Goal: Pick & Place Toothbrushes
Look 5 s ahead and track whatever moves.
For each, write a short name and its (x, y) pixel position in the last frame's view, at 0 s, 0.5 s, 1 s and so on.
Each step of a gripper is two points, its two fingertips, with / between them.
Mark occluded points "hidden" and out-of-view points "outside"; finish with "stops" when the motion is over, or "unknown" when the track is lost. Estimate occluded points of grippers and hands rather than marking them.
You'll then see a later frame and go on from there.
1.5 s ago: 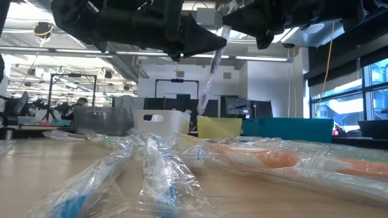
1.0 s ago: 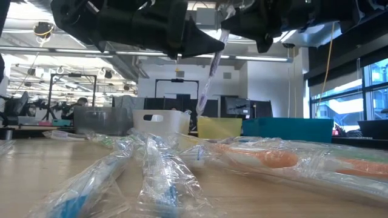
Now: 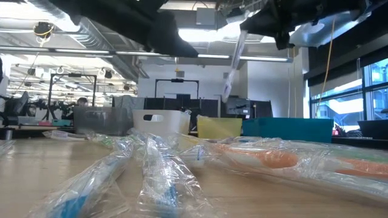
wrapped purple toothbrush: (238, 53) (250, 59) (262, 66) (268, 85) (274, 107) (276, 121) hidden hidden hidden hidden hidden
robot's left gripper: (191, 55)/(197, 56) (160, 72)/(163, 72) (157, 76)/(160, 76) (157, 76)/(160, 75) (155, 79)/(158, 77) (153, 80)/(155, 80) (145, 89)/(144, 89) (113, 105)/(101, 104) (114, 124)/(98, 129) (114, 141)/(100, 146) (104, 144)/(98, 146)
robot's right gripper: (240, 28)/(240, 29) (251, 35)/(251, 36) (260, 49)/(261, 49) (259, 71)/(260, 71) (262, 98)/(263, 98) (260, 115)/(261, 115) (251, 126)/(252, 126) (252, 131)/(253, 131) (254, 133)/(262, 133) (256, 115)/(264, 115) (261, 92)/(267, 94)

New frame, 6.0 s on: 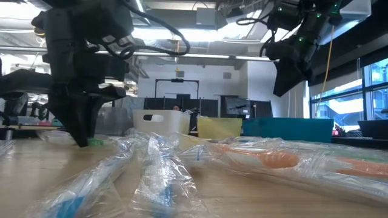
wrapped green toothbrush: (91, 141) (90, 126) (106, 92) (123, 70) (112, 88) (110, 107) (108, 114) (106, 120) (104, 127) stops
robot's left gripper: (87, 145)/(85, 146) (85, 134)/(83, 134) (112, 87)/(111, 87) (124, 71)/(125, 71) (117, 87)/(118, 88) (111, 107)/(112, 107) (109, 117)/(110, 117) (107, 124)/(108, 125) (107, 124)/(112, 126) (111, 118)/(118, 121) (111, 111)/(117, 114)
robot's right gripper: (275, 95)/(277, 97) (276, 90)/(278, 92) (279, 79)/(279, 80) (285, 73)/(285, 74) (285, 71)/(285, 72) (285, 71)/(285, 72) (285, 71)/(285, 72) (301, 72)/(300, 76) (325, 103)/(320, 110) (327, 113)/(321, 121) (338, 150)/(333, 151)

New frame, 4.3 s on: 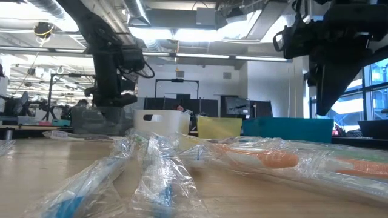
wrapped blue and white toothbrush: (321, 148) (321, 148) (321, 148) (321, 148) (320, 146) (310, 129) (283, 102) (256, 74) (229, 53) (205, 60) (204, 58)
robot's left gripper: (110, 121)/(117, 124) (110, 114)/(116, 117) (116, 98)/(122, 100) (123, 101)/(128, 100) (136, 94)/(138, 89) (155, 95)/(156, 92) (176, 86)/(177, 82) (196, 80)/(199, 73) (210, 64)/(210, 55) (210, 56)/(211, 47) (211, 53)/(211, 51)
robot's right gripper: (326, 107)/(321, 115) (331, 140)/(326, 142) (338, 153)/(335, 154) (333, 159)/(332, 159) (334, 161)/(334, 160) (326, 132)/(326, 132) (301, 106)/(301, 106) (262, 88)/(262, 89) (230, 69)/(230, 70) (206, 78)/(207, 79) (206, 81)/(207, 81)

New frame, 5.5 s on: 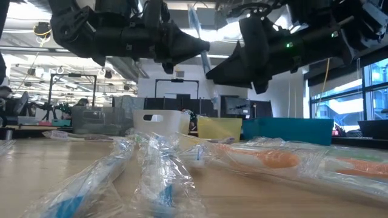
wrapped blue and white toothbrush: (204, 56) (184, 57) (169, 62) (165, 76) (165, 94) (165, 105) hidden hidden hidden hidden hidden
robot's left gripper: (209, 48)/(209, 47) (186, 55)/(187, 54) (173, 58)/(174, 58) (166, 80)/(166, 80) (170, 101)/(170, 101) (167, 115)/(168, 114) (168, 119)/(170, 118) (166, 120)/(172, 118) (167, 105)/(173, 102) (161, 95)/(166, 93) (157, 84)/(161, 80)
robot's right gripper: (207, 77)/(210, 81) (227, 68)/(233, 78) (231, 76)/(237, 84) (230, 75)/(237, 84) (231, 75)/(237, 84) (231, 76)/(237, 84) (231, 77)/(237, 85) (231, 77)/(237, 85) (231, 77)/(237, 85) (233, 79)/(237, 85) (244, 78)/(246, 82)

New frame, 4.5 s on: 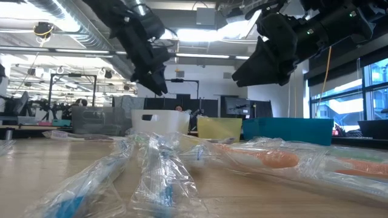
wrapped white toothbrush with blue bristles: (287, 146) (287, 146) (287, 146) (287, 146) (287, 146) (287, 146) (287, 146) (284, 146) (277, 139) (267, 119) (256, 102)
robot's left gripper: (161, 95)/(166, 93) (157, 84)/(161, 80) (152, 94)/(155, 90) (141, 102)/(143, 97) (139, 103)/(141, 99) stops
robot's right gripper: (233, 79)/(237, 85) (244, 78)/(246, 82) (270, 80)/(270, 84) (285, 99)/(287, 105) (270, 115)/(283, 124) (275, 143)/(290, 148) (277, 151)/(287, 153) (270, 149)/(272, 149) (263, 139)/(264, 139) (251, 114)/(252, 114) (249, 81)/(249, 81)

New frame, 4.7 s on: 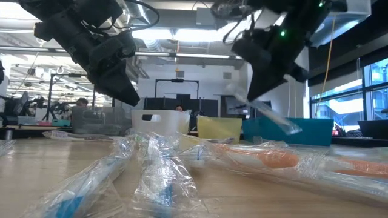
wrapped white toothbrush with blue bristles: (263, 108) (251, 98) (239, 88) (226, 74) (212, 54) (206, 48) (203, 45) (201, 47) (199, 50) (190, 54) (172, 60)
robot's left gripper: (136, 105)/(138, 102) (137, 104)/(139, 101) (144, 98)/(149, 92) (167, 69)/(169, 59) (188, 58)/(190, 47) (197, 50)/(198, 36) (205, 46)/(206, 34) (210, 46)/(210, 41) (210, 49)/(210, 47) (192, 59)/(193, 57) (173, 59)/(174, 58)
robot's right gripper: (249, 100)/(249, 100) (253, 75)/(253, 75) (247, 87)/(247, 87) (218, 61)/(218, 61) (207, 38)/(207, 38) (200, 34)/(200, 34) (200, 31)/(200, 31) (200, 32)/(200, 33) (199, 31)/(201, 35) (209, 28)/(213, 41) (217, 48)/(222, 62)

